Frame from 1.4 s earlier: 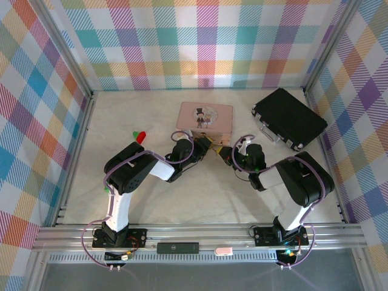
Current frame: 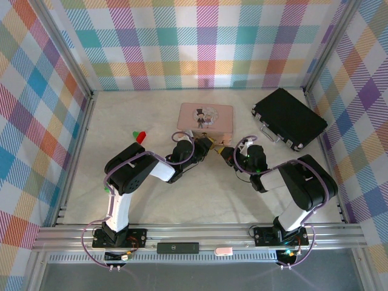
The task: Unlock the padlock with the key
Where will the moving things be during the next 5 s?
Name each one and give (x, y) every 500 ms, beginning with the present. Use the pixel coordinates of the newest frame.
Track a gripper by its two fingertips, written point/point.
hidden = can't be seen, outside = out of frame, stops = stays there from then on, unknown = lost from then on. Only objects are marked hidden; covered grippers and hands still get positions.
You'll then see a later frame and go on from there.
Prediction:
robot's right gripper: (220, 150)/(220, 150) (220, 150)/(220, 150) (218, 148)/(218, 148) (217, 148)/(217, 148) (215, 149)/(215, 150) (218, 148)/(218, 148) (219, 146)/(219, 146) (219, 144)/(219, 145) (222, 149)/(222, 149) (219, 143)/(219, 143) (217, 143)/(217, 143)

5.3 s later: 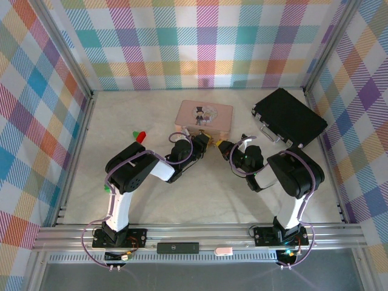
small brass padlock: (209, 142) (208, 142) (208, 142) (207, 142) (207, 143) (207, 143) (210, 144) (209, 147) (206, 150) stops
small metal key: (215, 144) (214, 144) (213, 144) (212, 144) (210, 145) (209, 146) (216, 151) (217, 149) (213, 144) stops
robot's left gripper: (210, 138)/(210, 136) (210, 137)/(210, 136) (209, 138)/(209, 136) (208, 139)/(208, 137) (206, 137)/(206, 136) (209, 139)/(209, 137) (210, 141)/(211, 140) (208, 146)/(211, 142) (200, 148)/(204, 142) (202, 133)/(205, 130) (214, 137)/(216, 136)
robot's right gripper: (217, 143)/(217, 143) (217, 141)/(217, 141) (215, 141)/(215, 141) (214, 142)/(214, 142) (207, 145)/(207, 145) (209, 147)/(209, 147) (219, 151)/(220, 151) (219, 146)/(220, 146) (216, 144)/(216, 144) stops

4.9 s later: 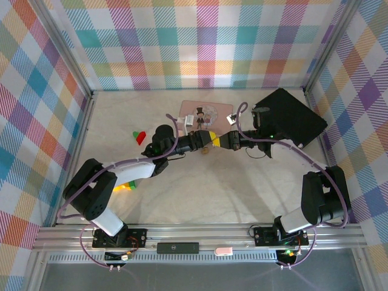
small metal key: (211, 142) (211, 142) (215, 141) (213, 137) (212, 135) (211, 134) (211, 133) (211, 132) (214, 138) (219, 146) (221, 148)
robot's left gripper: (213, 136)/(215, 135) (215, 136)/(216, 136) (213, 128)/(213, 128) (215, 128)/(215, 128) (215, 127)/(215, 127) (212, 127)/(212, 127) (212, 127)/(212, 127) (210, 130)/(212, 126) (206, 132)/(209, 129) (196, 148)/(204, 146) (201, 149)/(210, 148)
robot's right gripper: (214, 142)/(214, 142) (214, 143)/(214, 143) (218, 142)/(222, 144) (215, 135)/(218, 137) (215, 133)/(215, 134) (213, 134)/(214, 135) (213, 134)/(213, 135) (214, 134)/(214, 134) (216, 139)/(216, 140) (225, 148)/(225, 148) (225, 149)/(225, 149)

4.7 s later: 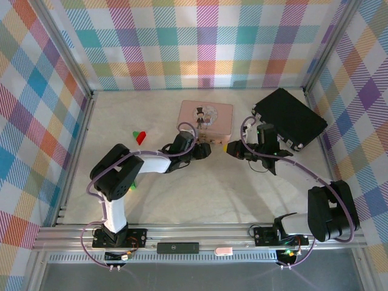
small metal key: (221, 148) (221, 149) (220, 151) (218, 154) (216, 157) (214, 153) (212, 149) (211, 147) (209, 146) (211, 145) (211, 144)
robot's left gripper: (201, 150)/(209, 148) (202, 148)/(210, 147) (206, 147)/(209, 147) (208, 145)/(208, 144) (210, 144)/(210, 142) (210, 140)/(211, 139) (210, 142)/(210, 140) (210, 140)/(210, 139) (210, 141)/(210, 140) (207, 142)/(207, 141) (205, 135)/(205, 134)
robot's right gripper: (225, 148)/(225, 149) (224, 148)/(225, 148) (225, 150)/(225, 150) (226, 160)/(226, 160) (218, 159)/(218, 159) (214, 154)/(214, 154) (214, 152)/(214, 152) (212, 150)/(213, 150) (211, 148)/(211, 148) (209, 147)/(209, 149) (216, 145)/(218, 150)

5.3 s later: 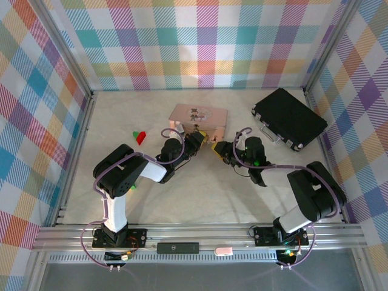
robot's left gripper: (205, 135)/(205, 134) (207, 136)/(207, 135) (207, 135)/(207, 134) (210, 133)/(211, 132) (211, 131)/(212, 131) (211, 135)/(212, 134) (206, 148)/(206, 147) (197, 153)/(203, 146) (169, 149)/(175, 140) (165, 148)/(171, 139) (167, 151)/(172, 142)
robot's right gripper: (213, 146)/(215, 149) (210, 141)/(211, 143) (211, 140)/(211, 141) (213, 139)/(213, 139) (214, 138)/(213, 138) (214, 137)/(215, 145) (220, 143)/(227, 147) (211, 155)/(220, 154) (195, 159)/(204, 155) (200, 160)/(207, 157) (200, 157)/(205, 154)

